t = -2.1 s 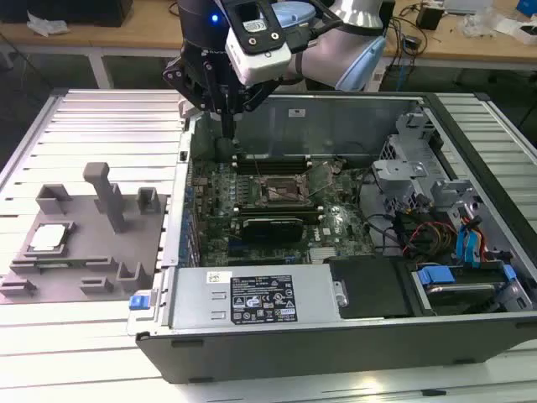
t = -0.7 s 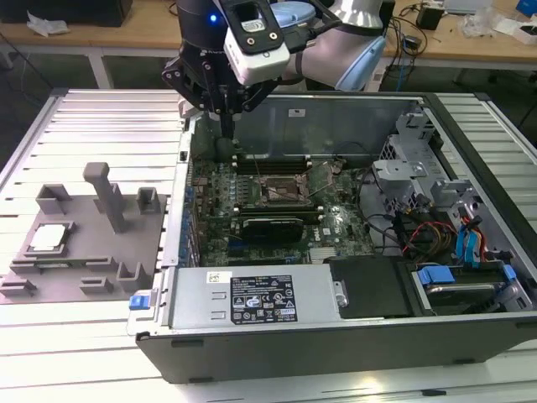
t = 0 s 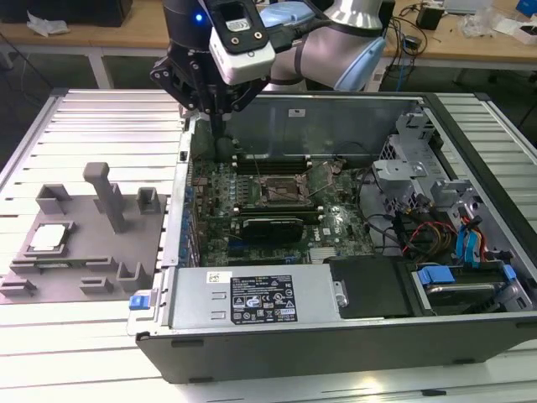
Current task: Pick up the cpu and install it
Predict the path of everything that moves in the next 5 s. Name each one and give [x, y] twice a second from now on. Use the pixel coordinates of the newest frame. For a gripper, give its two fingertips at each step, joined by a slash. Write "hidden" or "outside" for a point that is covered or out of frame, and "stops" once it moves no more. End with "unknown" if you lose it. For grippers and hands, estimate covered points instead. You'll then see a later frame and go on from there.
gripper: [218, 136]/[217, 136] [210, 135]/[210, 135] [201, 135]/[200, 135] [188, 135]/[188, 135] [175, 135]/[175, 135] [161, 135]/[161, 135] [149, 135]/[148, 135] [136, 135]/[135, 135] [123, 135]/[123, 135] [110, 135]/[110, 135] [93, 135]/[93, 135]

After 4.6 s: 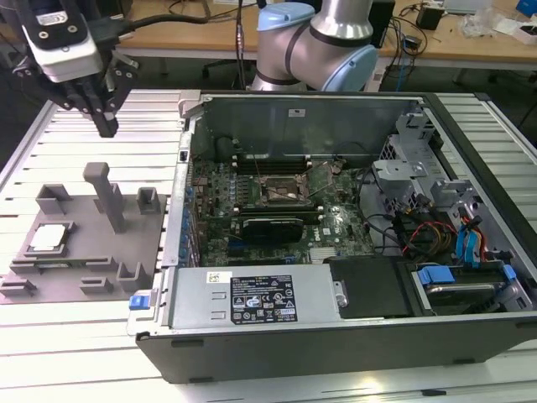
gripper: [107, 135]/[107, 135] [91, 136]/[90, 136] [81, 136]/[81, 136] [69, 138]/[69, 138] [59, 139]/[59, 139] [51, 140]/[50, 140] [46, 143]/[46, 143] [39, 151]/[38, 151] [33, 159]/[33, 159] [33, 166]/[32, 166] [34, 174]/[34, 174]

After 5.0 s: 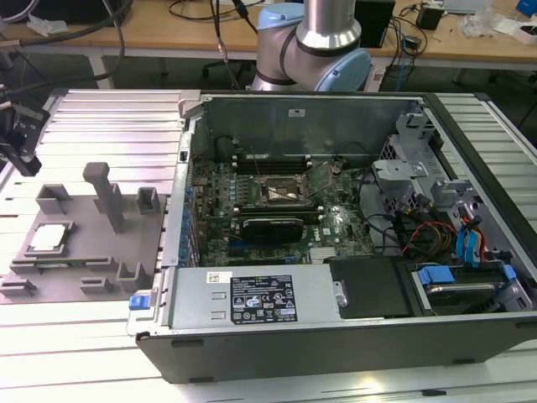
gripper: [34, 174]/[34, 174] [34, 174]/[34, 174] [34, 175]/[34, 175] [33, 176]/[33, 176] [31, 177]/[31, 177] [30, 178]/[30, 178] [29, 179]/[29, 179] [30, 181]/[29, 181] [31, 185]/[30, 185] [32, 189]/[31, 189] [34, 195]/[34, 195]

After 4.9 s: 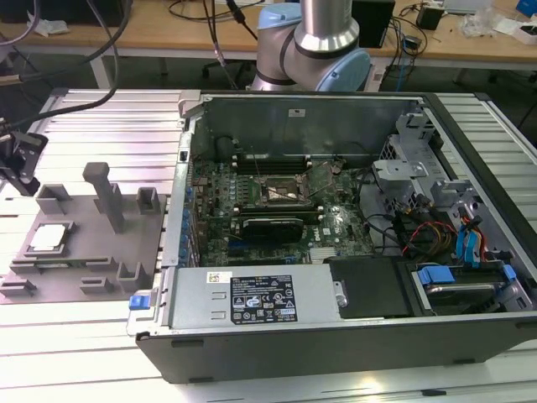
gripper: [34, 194]/[33, 194] [36, 198]/[35, 198] [38, 202]/[37, 202] [39, 204]/[39, 204] [41, 207]/[41, 207] [43, 212]/[43, 212] [41, 216]/[41, 216] [41, 221]/[41, 221] [41, 223]/[40, 223] [42, 225]/[41, 225] [43, 228]/[43, 228]

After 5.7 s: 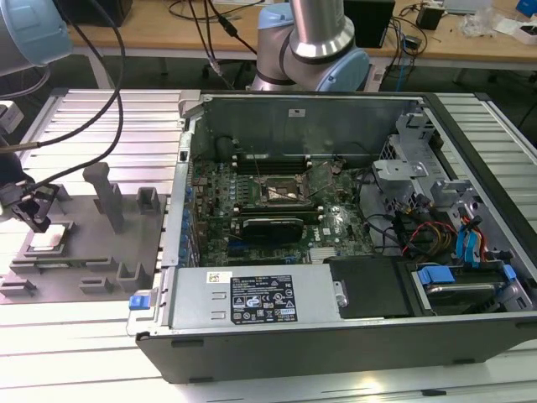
gripper: [45, 229]/[44, 229] [44, 230]/[44, 230] [44, 230]/[43, 230] [44, 231]/[43, 231] [45, 232]/[44, 232] [44, 235]/[44, 235] [44, 235]/[44, 235] [50, 235]/[39, 235] [57, 234]/[30, 234] [59, 234]/[28, 234] [62, 236]/[31, 235]

